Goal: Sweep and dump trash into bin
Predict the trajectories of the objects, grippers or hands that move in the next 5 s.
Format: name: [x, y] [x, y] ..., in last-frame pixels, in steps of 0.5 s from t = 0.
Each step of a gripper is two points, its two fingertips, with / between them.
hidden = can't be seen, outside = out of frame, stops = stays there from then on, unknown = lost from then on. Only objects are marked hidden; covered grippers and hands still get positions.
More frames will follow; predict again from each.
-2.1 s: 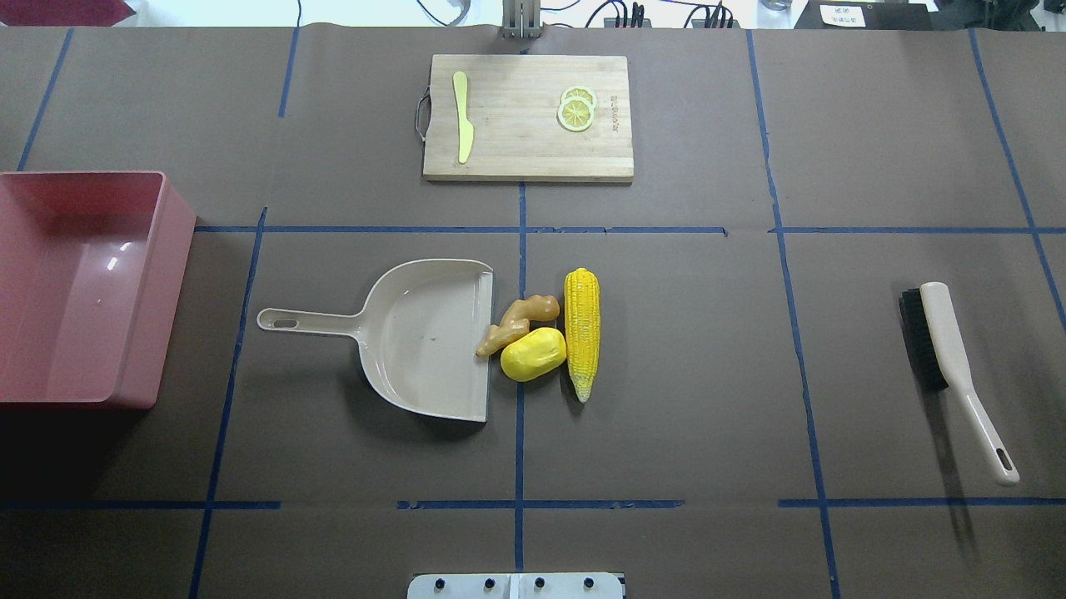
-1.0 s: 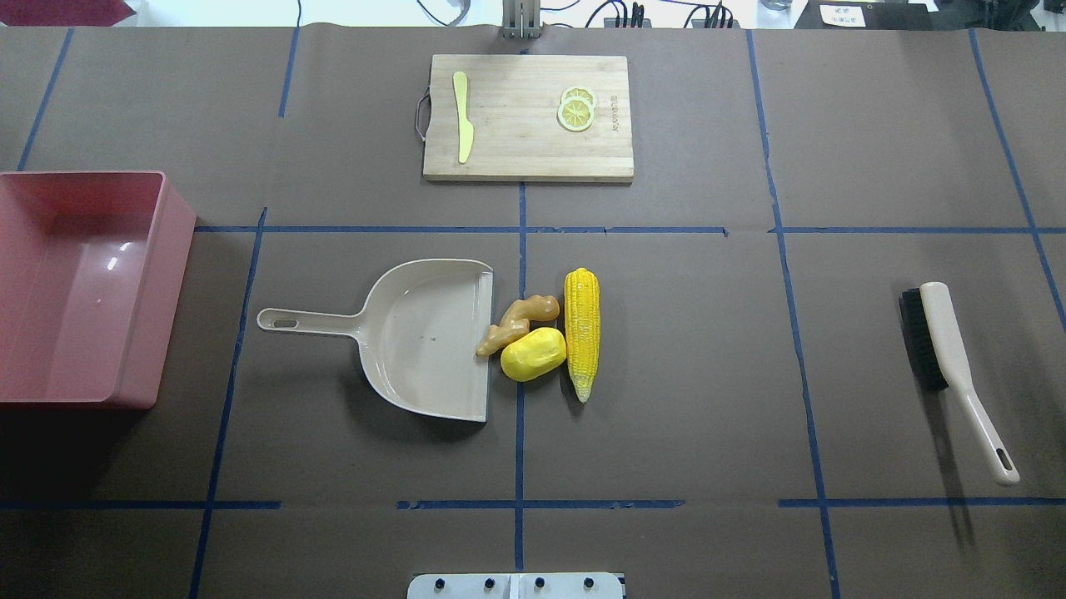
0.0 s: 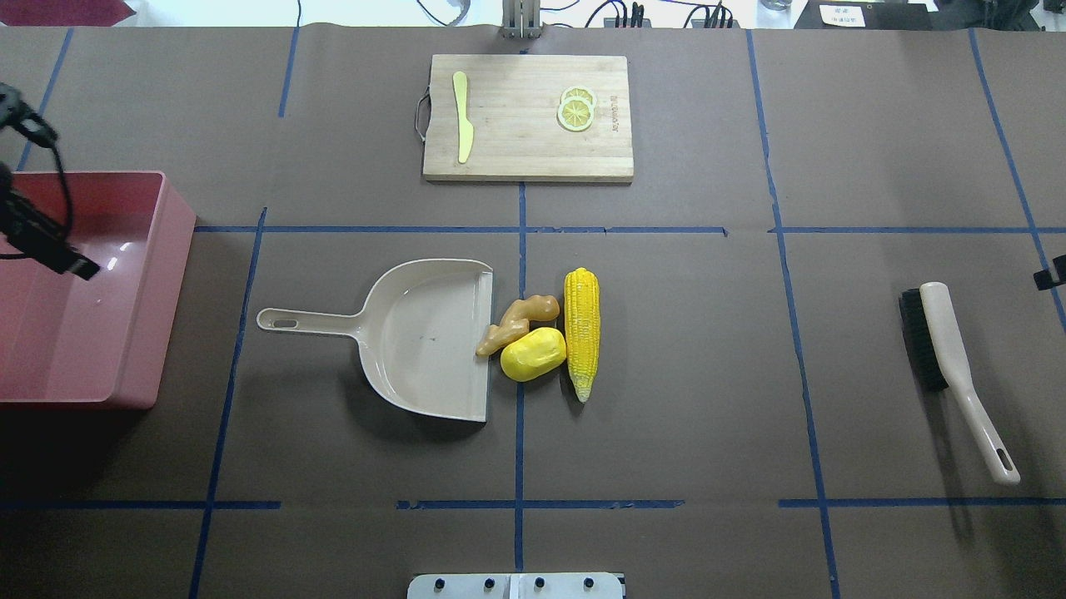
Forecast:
beige hand brush with black bristles: [949, 364] [949, 364] [949, 364] [949, 364] [929, 361] [875, 351] [823, 340] [790, 330] [769, 326] [748, 332] [722, 353]
robot's left gripper: [49, 233]/[84, 270] [223, 243]/[251, 290] [249, 257]/[278, 305] [257, 259]/[285, 308] [259, 260]/[286, 309] [274, 261]/[289, 318] [280, 264]/[276, 327] [304, 298]/[295, 361] [323, 300]/[312, 363] [323, 299]/[315, 354] [321, 312]/[316, 344]
robot's right gripper: [1039, 284]/outside [997, 366]/[1061, 356] [955, 410]/[1017, 402] [923, 437]/[983, 437] [950, 451]/[970, 451] [898, 442]/[915, 441] [834, 435]/[850, 433] [783, 414]/[800, 413] [774, 414]/[791, 412] [764, 423]/[781, 420] [732, 444]/[749, 442]

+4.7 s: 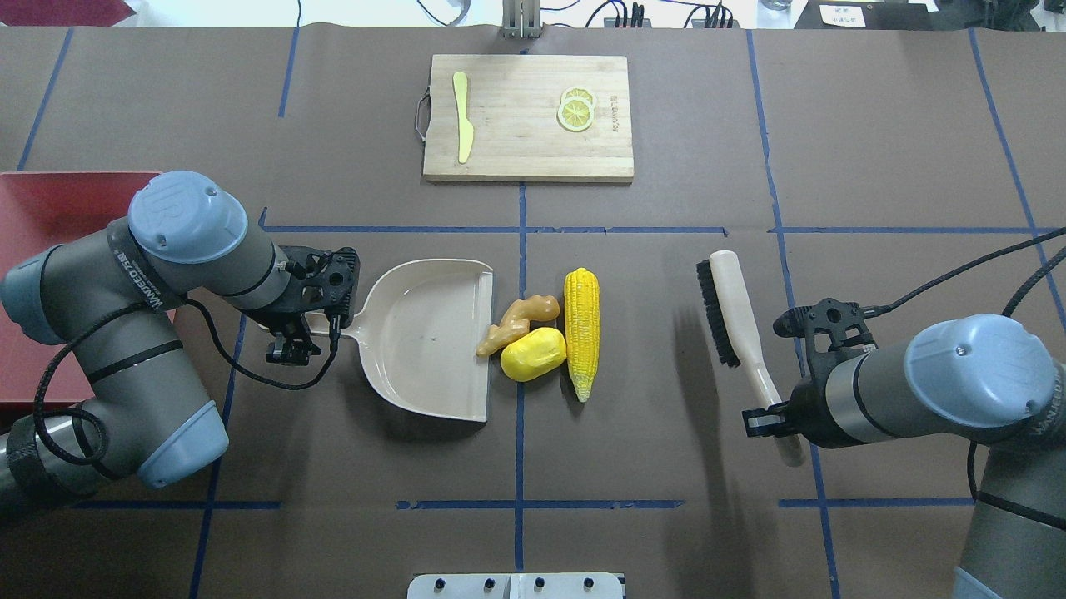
beige dustpan: [410, 336] [412, 334] [414, 329] [424, 329] [435, 329] [450, 328] [473, 331] [486, 329] [492, 318] [476, 285] [420, 226]
beige hand brush with black bristles: [738, 338] [710, 366] [694, 386] [673, 390] [652, 394] [626, 389] [584, 383] [561, 379] [576, 362] [627, 328] [703, 291]
yellow corn cob: [581, 333] [581, 333] [581, 333] [581, 333] [581, 333] [579, 330] [544, 326] [523, 322] [529, 310] [518, 276] [456, 214]
brown ginger root: [518, 323] [518, 323] [518, 323] [519, 322] [520, 321] [520, 317] [491, 321] [474, 321] [479, 311] [466, 282] [403, 228]
yellow toy potato: [533, 354] [533, 354] [533, 354] [533, 354] [533, 354] [534, 354] [513, 369] [500, 374] [507, 363] [498, 330] [441, 272]
robot's left gripper: [321, 306]/[314, 350] [322, 316]/[319, 337] [323, 312]/[320, 333] [330, 310]/[327, 332] [343, 310]/[340, 331] [356, 310]/[354, 332] [381, 321]/[380, 343] [388, 322]/[387, 343] [400, 317]/[401, 339] [412, 307]/[416, 329] [379, 265]/[384, 287]
robot's right gripper: [749, 430]/[767, 428] [720, 458]/[738, 456] [701, 480]/[719, 478] [672, 485]/[690, 484] [654, 486]/[672, 484] [628, 480]/[646, 478] [574, 471]/[592, 469] [554, 471]/[572, 469] [566, 461]/[585, 460] [625, 411]/[645, 412] [736, 356]/[757, 359]

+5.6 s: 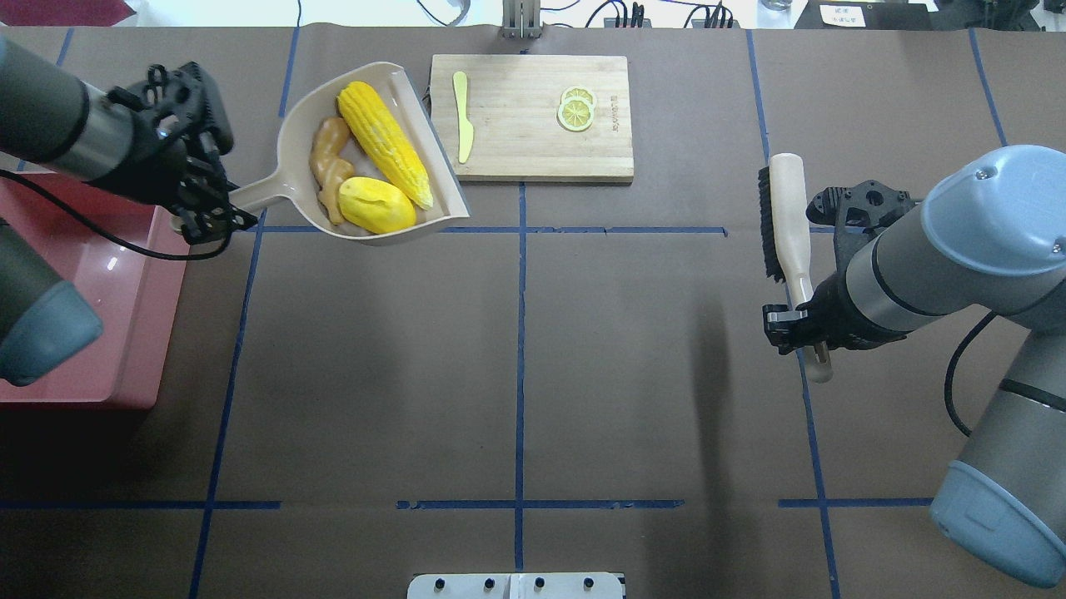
beige dustpan: [355, 158] [157, 140] [37, 166] [6, 194] [0, 220] [0, 220] [3, 215] [6, 211] [114, 219] [268, 274] [398, 337]
yellow corn cob: [385, 143] [193, 125] [63, 156] [52, 205] [78, 253] [140, 271] [144, 271] [146, 271] hidden [147, 271] hidden
brown ginger root: [331, 166] [140, 149] hidden hidden hidden [82, 304] [93, 307] [105, 309] [108, 310] [108, 310] hidden
yellow toy potato: [376, 205] [178, 190] [41, 224] hidden hidden hidden hidden [83, 371] stops
robot's left gripper: [236, 200]/[243, 222] [44, 182]/[50, 205] outside outside outside outside outside outside outside [182, 266]/[176, 290] [311, 316]/[307, 339]

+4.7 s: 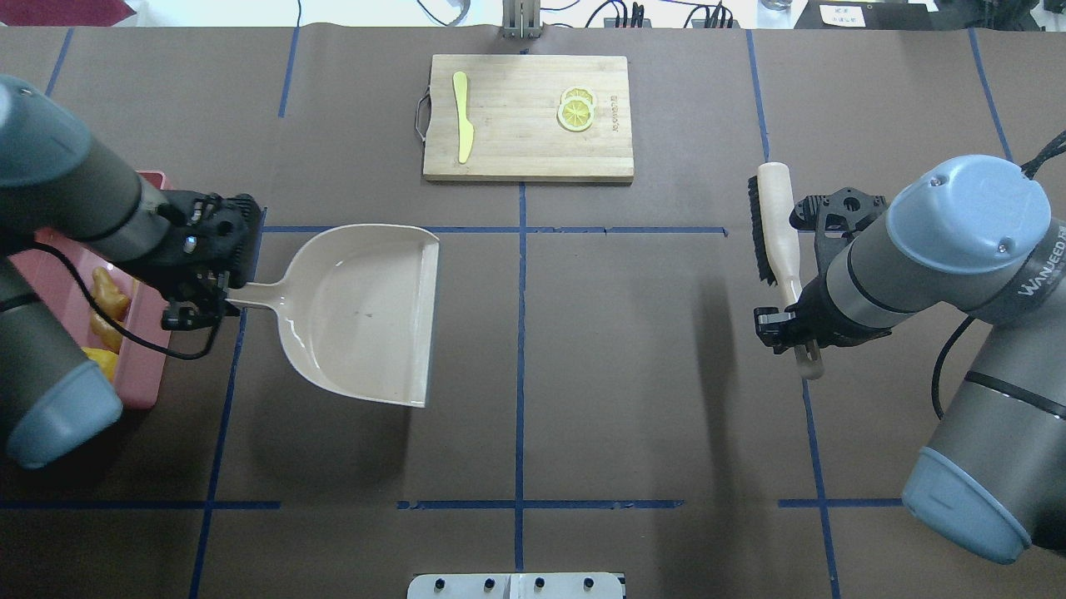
beige dustpan: [345, 313] [431, 351] [437, 351] [435, 346] stops
beige hand brush with black bristles: [779, 251] [772, 248] [770, 246] [770, 246] [770, 246] [773, 247] [779, 249] [823, 263] [894, 286] [949, 307] [975, 322]
robot's left gripper: [258, 294]/[252, 317] [334, 329]/[330, 352] [341, 325]/[337, 347] [338, 323]/[335, 345] [338, 323]/[335, 346] [337, 317]/[333, 345] [332, 291]/[323, 355] [257, 263]/[252, 331] [136, 213]/[133, 283] [33, 174]/[31, 246] outside
robot's right gripper: [775, 347]/[795, 347] [767, 341]/[787, 341] [765, 340]/[785, 340] [765, 340]/[784, 340] [765, 340]/[785, 340] [765, 340]/[784, 340] [769, 340]/[788, 340] [813, 343]/[832, 342] [897, 371]/[916, 370] [956, 395]/[973, 394] [996, 414]/[1012, 414]

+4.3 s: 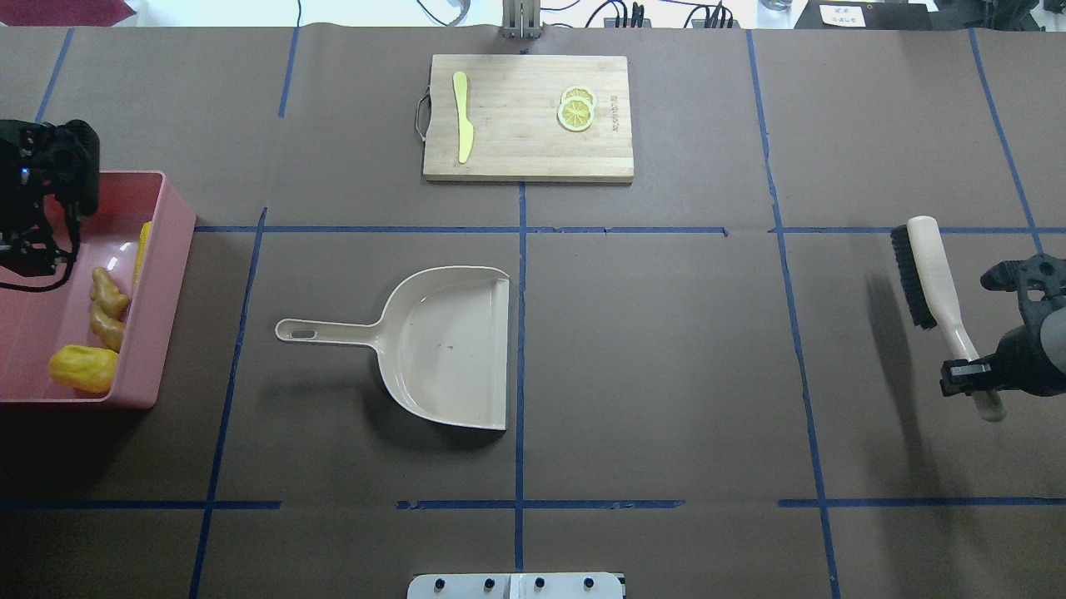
beige hand brush with black bristles: [939, 301] [965, 317] [992, 332] [982, 349] [974, 355] stops
robot's left gripper: [69, 187]/[68, 258] outside outside outside outside outside outside outside outside outside outside
robot's right gripper: [941, 388]/[959, 388] [984, 408]/[1000, 408] [1002, 420]/[1019, 421] [993, 433]/[1009, 433] [983, 444]/[1007, 443] [973, 431]/[1029, 429] [1031, 366]/outside outside outside outside outside

